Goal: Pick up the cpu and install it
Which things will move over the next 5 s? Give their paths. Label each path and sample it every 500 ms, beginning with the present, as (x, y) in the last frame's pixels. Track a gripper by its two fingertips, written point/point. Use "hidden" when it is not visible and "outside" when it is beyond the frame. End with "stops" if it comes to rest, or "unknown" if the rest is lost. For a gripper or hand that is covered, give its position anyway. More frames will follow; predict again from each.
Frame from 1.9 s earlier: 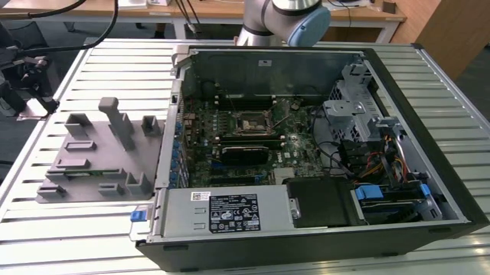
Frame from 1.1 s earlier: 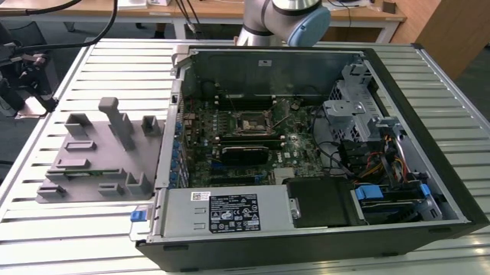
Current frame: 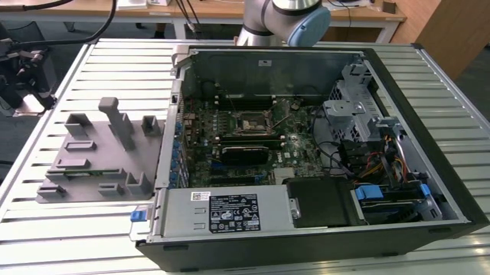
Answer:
silver CPU chip: (29, 105) (28, 104) (26, 102) (24, 100) (21, 98) (20, 95) (17, 93) (15, 90) (13, 87) (11, 84) (8, 80)
gripper: (56, 110)/(30, 110) (55, 109)/(29, 109) (54, 107)/(27, 107) (52, 105)/(26, 105) (50, 103)/(24, 103) (49, 101)/(22, 100) (47, 98)/(20, 98) (45, 96)/(18, 95) (44, 93)/(16, 93) (41, 90)/(13, 89) (39, 87)/(10, 86)

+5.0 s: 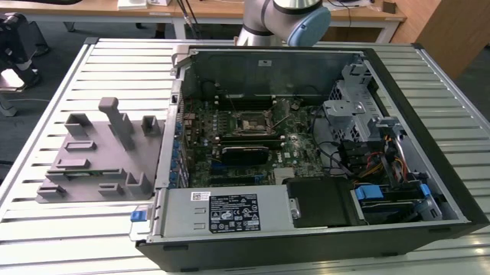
silver CPU chip: (8, 80) (10, 80) (12, 80) (15, 80) (17, 80) (19, 80) (22, 80) (24, 80) (27, 80) (30, 80) (32, 80)
gripper: (39, 87)/(10, 86) (39, 87)/(11, 86) (43, 87)/(15, 86) (46, 87)/(17, 86) (48, 87)/(20, 86) (50, 87)/(22, 86) (53, 87)/(24, 86) (55, 87)/(27, 86) (58, 87)/(29, 86) (60, 87)/(32, 86) (63, 87)/(34, 86)

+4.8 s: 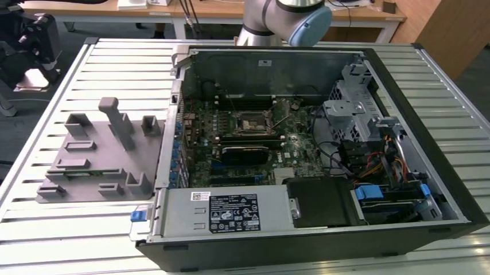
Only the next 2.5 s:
silver CPU chip: (31, 80) (34, 80) (37, 80) (39, 80) (42, 80) (44, 80)
gripper: (62, 87)/(33, 86) (64, 87)/(36, 86) (66, 87)/(38, 86) (69, 87)/(41, 86) (71, 87)/(43, 86) (73, 87)/(45, 86)

